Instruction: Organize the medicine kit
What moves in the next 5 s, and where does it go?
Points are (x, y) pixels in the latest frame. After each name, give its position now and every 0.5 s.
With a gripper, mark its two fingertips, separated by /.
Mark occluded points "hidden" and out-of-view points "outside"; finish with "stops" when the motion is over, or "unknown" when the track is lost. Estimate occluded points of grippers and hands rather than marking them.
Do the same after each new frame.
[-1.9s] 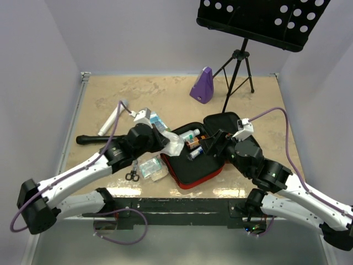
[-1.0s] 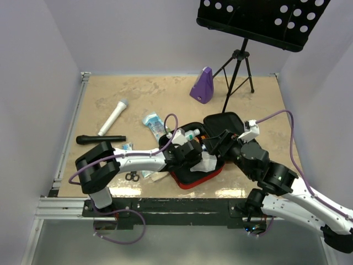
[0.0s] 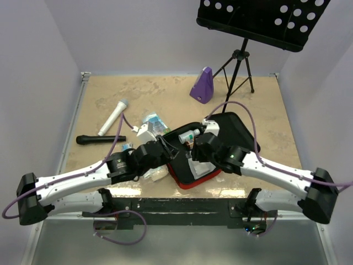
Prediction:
small green box: (167, 131) (167, 131) (167, 131) (167, 131) (167, 131) (167, 131) (167, 131) (167, 131) (167, 131) (160, 135) hidden
robot's left gripper: (173, 152)/(178, 150) (159, 157)/(164, 155) (161, 156)/(166, 155) (162, 156)/(167, 155) (161, 156)/(166, 154) (153, 155)/(159, 153) (131, 133)/(146, 123) (146, 129)/(156, 124) (147, 126)/(155, 122) (147, 125)/(147, 125) (145, 116)/(145, 116)
robot's right gripper: (191, 152)/(199, 152) (186, 155)/(186, 154) (190, 163)/(190, 163) (195, 164)/(196, 164) (189, 173)/(191, 172) (192, 173)/(197, 171) (176, 161)/(183, 159) (180, 156)/(187, 155) (183, 156)/(190, 155) (183, 156)/(190, 155) (184, 153)/(191, 151)

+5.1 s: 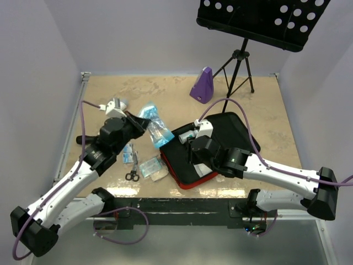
long blue and clear pouch: (156, 126) (174, 149) (180, 153) (179, 157) (178, 158) (178, 158) (178, 158) (180, 160) stops
small green box: hidden hidden (163, 134) (163, 134) (163, 134) (163, 134) hidden (163, 137) (162, 139) (161, 141) (159, 142)
robot's left gripper: (150, 120)/(150, 120) (173, 146)/(173, 146) (171, 148)/(175, 146) (161, 142)/(168, 138) (143, 138)/(150, 134) (150, 129)/(160, 126) (158, 133)/(169, 131) (160, 131)/(167, 131) (146, 132)/(155, 131) (155, 135)/(167, 134) (156, 137)/(162, 137)
robot's right gripper: (184, 153)/(191, 151) (190, 147)/(198, 146) (191, 150)/(198, 150) (183, 151)/(188, 151) (174, 155)/(175, 155) (176, 139)/(181, 138) (186, 140)/(192, 140) (188, 141)/(194, 140) (189, 141)/(196, 140) stops

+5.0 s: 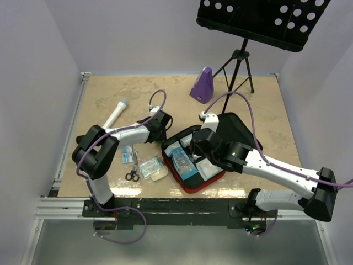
robot's left gripper: (156, 137)/(162, 137) (148, 131)/(155, 131) (182, 132)/(188, 134) (202, 150)/(206, 155) (206, 149)/(211, 155) (194, 139)/(202, 146) (130, 153)/(149, 150) (124, 164)/(137, 159) (127, 166)/(137, 162) (139, 161)/(145, 159) (137, 153)/(148, 150)
robot's right gripper: (191, 142)/(197, 142) (192, 142)/(199, 141) (198, 140)/(204, 140) (206, 140)/(212, 141) (210, 141)/(216, 141) (209, 140)/(215, 141) (191, 151)/(198, 150) stops

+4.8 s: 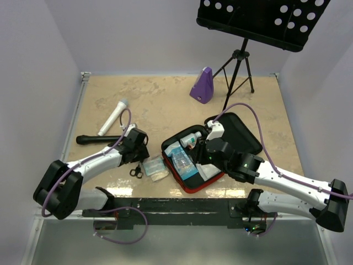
clear bag of beige bandages: (157, 170) (157, 170) (158, 168) (157, 167) (155, 165) hidden (162, 149) (160, 148) (168, 146) (179, 150) (180, 154)
small teal and clear packet: (154, 166) hidden (157, 165) hidden (153, 159) hidden (158, 144) (157, 144) (160, 145) (155, 149) (152, 150)
robot's left gripper: (140, 157)/(147, 154) (154, 166)/(166, 165) (152, 178)/(163, 177) (153, 176)/(163, 175) (156, 172)/(157, 172) (153, 159)/(154, 159) (160, 157)/(161, 157) (159, 158)/(160, 158) (155, 159)/(161, 159) (148, 161)/(159, 162) (148, 163)/(159, 163)
robot's right gripper: (190, 152)/(196, 151) (190, 152)/(196, 151) (189, 152)/(195, 152) (189, 153)/(195, 152) (191, 154)/(197, 153) (189, 152)/(195, 151) (172, 152)/(181, 150) (160, 154)/(166, 153) (169, 152)/(169, 152) (183, 149)/(183, 149) (185, 154)/(185, 154)

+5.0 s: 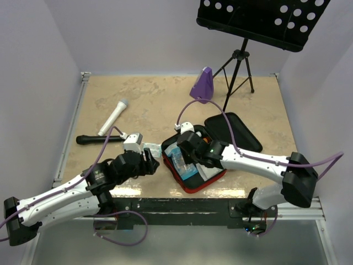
blue and white wipe sachets: hidden hidden (129, 150) (129, 150) hidden hidden hidden (131, 151) (131, 148) (131, 140) (144, 135)
robot's left gripper: (148, 163)/(159, 163) (147, 164)/(158, 164) (147, 165)/(158, 165) (147, 165)/(158, 165) (144, 164)/(155, 163) (138, 163)/(151, 160) (128, 155)/(141, 150) (121, 152)/(133, 146) (128, 151)/(130, 149) (127, 139)/(127, 139) (142, 134)/(142, 134)
robot's right gripper: (185, 155)/(185, 155) (181, 151)/(183, 150) (176, 149)/(186, 145) (175, 149)/(182, 147) (173, 151)/(178, 150) (172, 152)/(179, 149) (175, 137)/(182, 135) (183, 142)/(190, 140) (186, 143)/(193, 140) (183, 144)/(191, 141) (154, 142)/(166, 136)

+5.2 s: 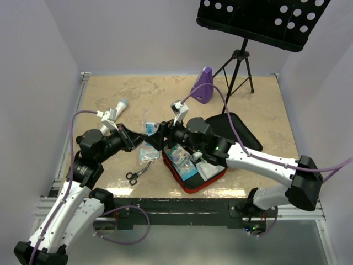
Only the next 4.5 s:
blue and white wipe sachets: (151, 133) (156, 137) (175, 143) (193, 168) (194, 176) stops
robot's left gripper: (147, 136)/(147, 136) (148, 138)/(149, 138) (145, 139)/(151, 138) (146, 144)/(152, 144) (148, 146)/(154, 145) (147, 146)/(153, 146) (146, 148)/(152, 147) (135, 156)/(143, 153) (144, 166)/(153, 165) (137, 169)/(147, 170)
robot's right gripper: (146, 139)/(157, 133) (152, 135)/(153, 134) (174, 141)/(175, 140) (191, 165)/(193, 164) (191, 176)/(193, 175) (184, 168)/(197, 163) (194, 169)/(198, 168) (190, 176)/(195, 173) (181, 153)/(189, 151) (180, 148)/(188, 146)

